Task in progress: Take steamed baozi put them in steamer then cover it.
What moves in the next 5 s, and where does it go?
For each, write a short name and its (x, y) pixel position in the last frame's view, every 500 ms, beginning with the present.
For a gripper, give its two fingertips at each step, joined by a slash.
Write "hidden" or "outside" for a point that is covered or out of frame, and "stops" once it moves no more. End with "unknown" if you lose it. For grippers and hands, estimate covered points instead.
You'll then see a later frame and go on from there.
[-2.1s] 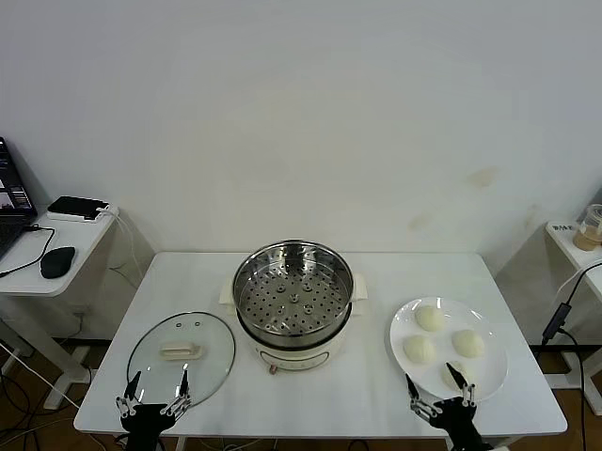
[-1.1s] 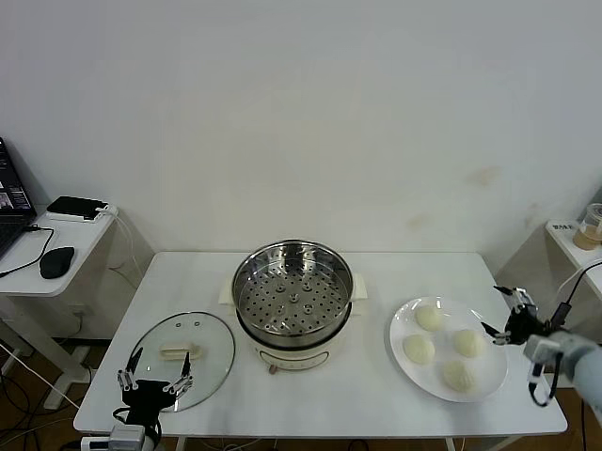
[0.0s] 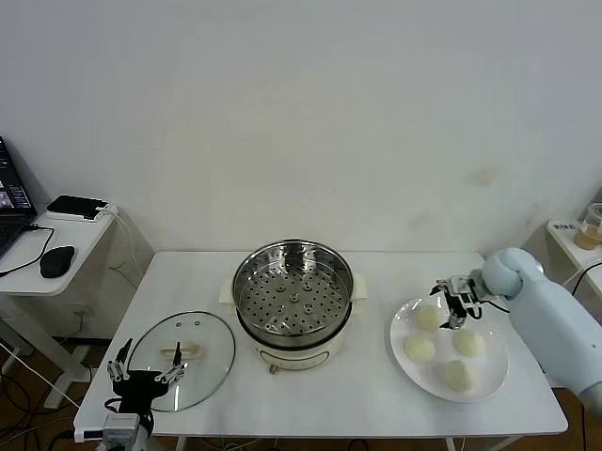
white baozi: (429, 318) (428, 318) (428, 313) (429, 294) (398, 254) (344, 235) (319, 251) (294, 266) (289, 269) stops
robot's left gripper: (135, 340)/(180, 343) (134, 339)/(180, 343) (133, 339)/(179, 342) (137, 337)/(182, 342) (138, 336)/(183, 341) (131, 337)/(176, 342) (125, 338)/(171, 342) (122, 338)/(169, 341) (121, 335)/(168, 339) (128, 328)/(173, 333) (129, 322)/(173, 328)
robot's right gripper: (430, 298)/(438, 328) (428, 305)/(435, 329) (428, 307)/(433, 324) (432, 286)/(438, 304) (388, 227)/(394, 246) (305, 236)/(316, 254) (287, 258)/(302, 270) (281, 262)/(299, 273) (277, 246)/(304, 267) (339, 228)/(356, 261) (418, 273)/(428, 308)

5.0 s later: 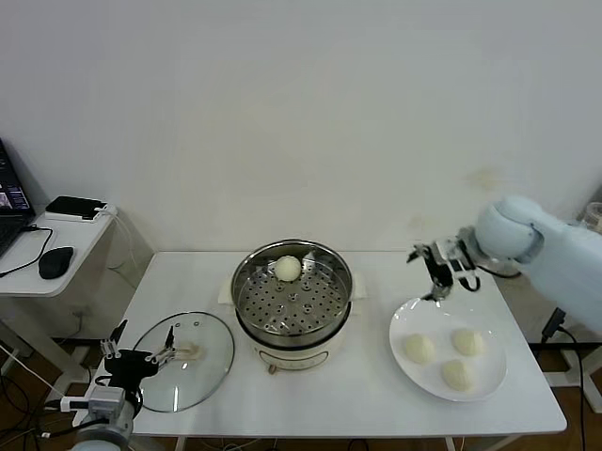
white baozi: (419, 350) (419, 350) (419, 350) (419, 350) (417, 346) (432, 316) (373, 258) (325, 262) (280, 283) (262, 290) (262, 291)
robot's right gripper: (418, 273)/(428, 308) (434, 317)/(443, 352) (423, 327)/(431, 362) (416, 333)/(422, 363) (418, 332)/(423, 355) (430, 294)/(435, 319) (365, 236)/(368, 262) (291, 257)/(293, 283) (268, 275)/(269, 300) (264, 276)/(263, 304) (284, 254)/(287, 288)

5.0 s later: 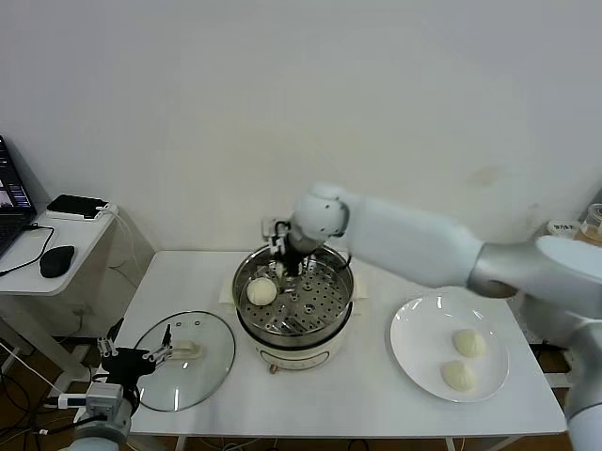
white baozi: (458, 376) (458, 376) (458, 376) (458, 376) (458, 376) (458, 376) (459, 371) (452, 342) (434, 282) (346, 255) (305, 293)
robot's left gripper: (125, 320)/(170, 326) (131, 318)/(175, 324) (139, 323)/(181, 330) (140, 327)/(182, 334) (138, 326)/(180, 333) (138, 326)/(180, 333) (137, 326)/(179, 333) (136, 324)/(179, 331) (133, 323)/(176, 330) (123, 325)/(168, 331) (116, 325)/(161, 331)
robot's right gripper: (284, 254)/(287, 288) (377, 261)/(386, 297) (458, 318)/(470, 355) (469, 348)/(484, 386) (463, 352)/(475, 389) (456, 356)/(465, 390) (453, 360)/(459, 385) (455, 339)/(461, 363) (425, 265)/(429, 288) (338, 243)/(345, 268) (293, 285)/(307, 306)

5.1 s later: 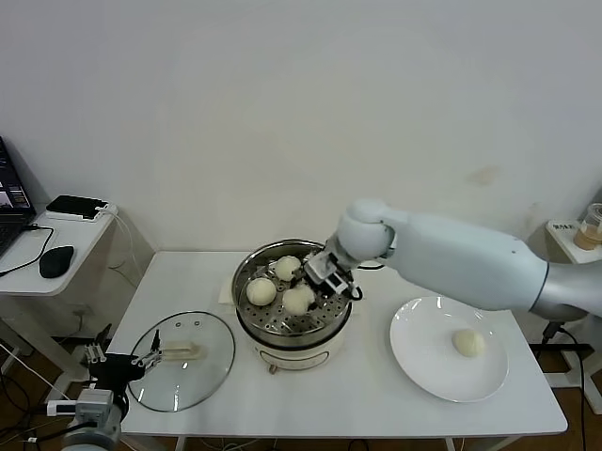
white baozi: (297, 301) (294, 316) stops
white baozi: (468, 343) (468, 343) (468, 343) (468, 343) (468, 343) (468, 343) (468, 343) (468, 343) (466, 339) (457, 307) (396, 255)
robot's left gripper: (114, 325)/(159, 330) (110, 325)/(156, 330) (110, 323)/(156, 328) (111, 319)/(157, 325) (120, 317)/(165, 324) (126, 322)/(170, 329) (123, 321)/(167, 328) (120, 322)/(164, 329) (118, 323)/(163, 330) (121, 320)/(165, 327) (125, 317)/(169, 324)
robot's right gripper: (291, 292)/(307, 312) (283, 308)/(304, 327) (286, 285)/(313, 312) (335, 245)/(351, 279) (432, 269)/(442, 304) (475, 306)/(484, 341) (480, 326)/(488, 361) (467, 325)/(473, 356) (465, 328)/(469, 351) (459, 299)/(463, 323) (395, 235)/(398, 260)

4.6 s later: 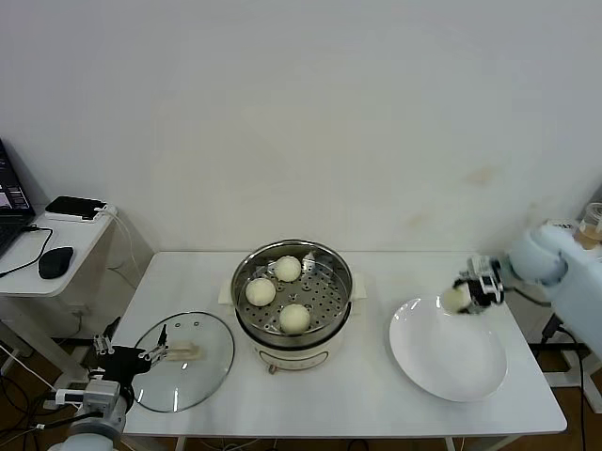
white baozi: (455, 300) (381, 243) (319, 256) (314, 282) (315, 284) stops
robot's left gripper: (122, 319)/(166, 326) (124, 317)/(168, 324) (119, 318)/(163, 325) (118, 317)/(163, 324) (119, 317)/(163, 323) (119, 317)/(163, 323) (120, 317)/(164, 323) (125, 313)/(169, 318) (109, 311)/(147, 326) (134, 330)/(148, 354) (160, 337)/(165, 361)
robot's right gripper: (452, 285)/(456, 310) (377, 230)/(380, 255) (321, 245)/(323, 270) (315, 269)/(317, 293) (317, 274)/(320, 298) (317, 255)/(320, 288) (316, 229)/(309, 264) (366, 211)/(337, 239) (469, 263)/(428, 273) (506, 303)/(461, 307) (514, 319)/(468, 321)

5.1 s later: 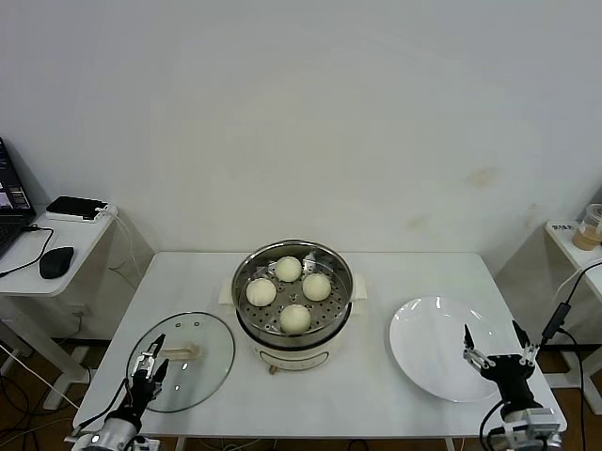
glass lid with cream handle: (181, 361) (181, 361) (181, 361) (179, 360) (171, 350) (152, 328) (134, 293) (185, 280) (232, 272) (279, 279) (293, 287)
robot's left gripper: (164, 337)/(168, 361) (172, 330)/(176, 354) (172, 318)/(175, 341) (174, 319)/(177, 335) (173, 323)/(174, 326) (146, 295)/(147, 298) (126, 258)/(128, 261) (176, 244)/(177, 246) (227, 235)/(227, 238) (270, 241)/(271, 243) (287, 250)/(288, 252)
robot's right gripper: (515, 321)/(469, 323) (518, 328)/(471, 330) (516, 332)/(470, 334) (511, 332)/(465, 334) (505, 326)/(459, 329) (498, 322)/(453, 326) (498, 323)/(453, 328) (490, 326)/(446, 332) (475, 325)/(433, 333) (467, 330)/(427, 339) (462, 332)/(422, 342)

